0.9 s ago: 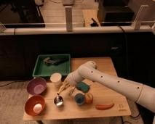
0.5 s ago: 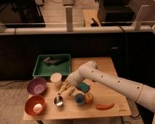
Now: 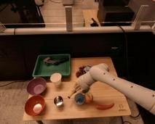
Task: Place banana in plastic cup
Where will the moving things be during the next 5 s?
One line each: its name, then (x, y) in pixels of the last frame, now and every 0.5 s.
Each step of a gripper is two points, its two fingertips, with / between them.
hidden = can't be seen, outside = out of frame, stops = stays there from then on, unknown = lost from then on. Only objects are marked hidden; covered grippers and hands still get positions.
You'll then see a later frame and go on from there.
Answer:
yellow banana: (74, 91) (77, 96) (80, 98) (81, 101) (81, 106) (81, 108) (81, 110) hidden hidden hidden hidden
blue plastic cup: (80, 99) (81, 103) (82, 105) stops
red-yellow apple: (88, 98) (89, 100) (89, 102) stops
robot's right gripper: (75, 88)/(74, 87) (79, 94)/(78, 93) (81, 94)/(80, 93) (82, 97)/(81, 96) (84, 105)/(80, 101) (88, 109)/(76, 97) (86, 108)/(74, 93) (82, 105)/(71, 90) stops

